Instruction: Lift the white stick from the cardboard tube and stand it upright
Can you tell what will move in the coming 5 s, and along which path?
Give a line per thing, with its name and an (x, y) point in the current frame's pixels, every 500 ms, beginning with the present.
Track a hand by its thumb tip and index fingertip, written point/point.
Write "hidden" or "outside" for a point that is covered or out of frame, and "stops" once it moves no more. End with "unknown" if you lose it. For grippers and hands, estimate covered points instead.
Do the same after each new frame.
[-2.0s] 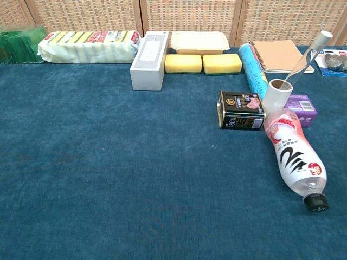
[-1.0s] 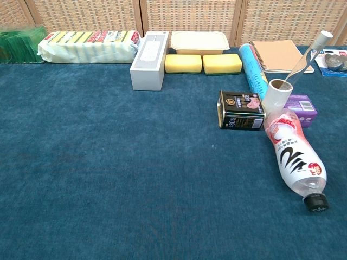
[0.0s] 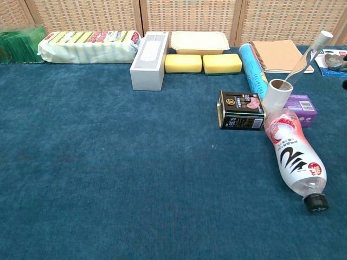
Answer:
clear test tube with white stopper: (301, 67) (300, 66) (293, 64) (299, 66) (300, 67) (294, 67) (288, 68) (283, 68) (282, 71) (279, 70) (278, 69)
black and silver robot hand: (344, 85)/(345, 58) (315, 77)/(320, 53) (299, 74)/(305, 52) (293, 71)/(301, 51) (288, 73)/(297, 53) (274, 83)/(283, 60) (271, 88)/(273, 61) (264, 84)/(268, 64) (258, 81)/(264, 63) (255, 75)/(261, 60) (254, 70)/(263, 60)

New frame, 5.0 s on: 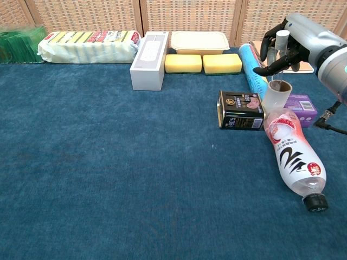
clear test tube with white stopper: (278, 69) (279, 68) (277, 66) (276, 64) (276, 60) (276, 54) (277, 48) (279, 40) (285, 33) (292, 27) (309, 22)
black and silver robot hand: (254, 70)/(263, 60) (252, 67)/(264, 57) (249, 64)/(263, 55) (247, 59)/(262, 51) (246, 53)/(262, 46) (245, 44)/(261, 37) (244, 34)/(260, 27) (244, 21)/(262, 14) (247, 9)/(265, 2) (252, 1)/(271, 0) outside

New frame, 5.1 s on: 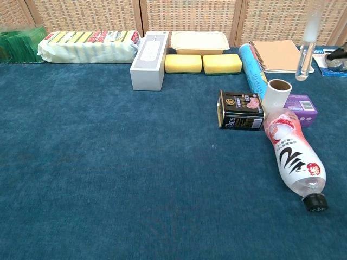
clear test tube with white stopper: (313, 21) (333, 13) (341, 6) (346, 12) (346, 18) (344, 15) (346, 20) (346, 27) hidden (338, 15) (305, 14)

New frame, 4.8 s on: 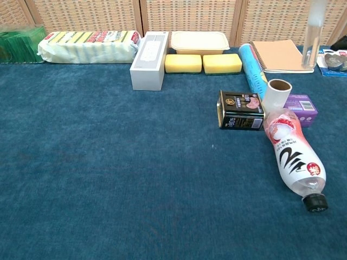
clear test tube with white stopper: (318, 12) (285, 18) (273, 16) (281, 11) (290, 13) (289, 18) (292, 21) (293, 23) (296, 28) (296, 34) (291, 39)
robot's right hand: outside outside outside outside outside outside outside outside outside outside (281, 2)

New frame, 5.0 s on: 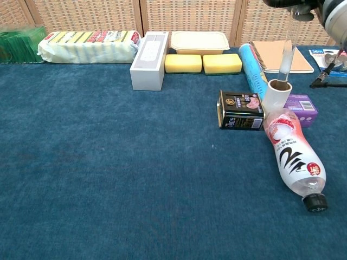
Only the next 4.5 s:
clear test tube with white stopper: (291, 39) (287, 45) (286, 47) (284, 55) (282, 61) stops
black and silver robot hand: (264, 0)/(282, 0) (259, 6)/(277, 3) (256, 10)/(274, 6) (259, 17)/(277, 12) (261, 16)/(278, 12) (271, 11)/(285, 7) (302, 6)/(315, 1) outside outside outside

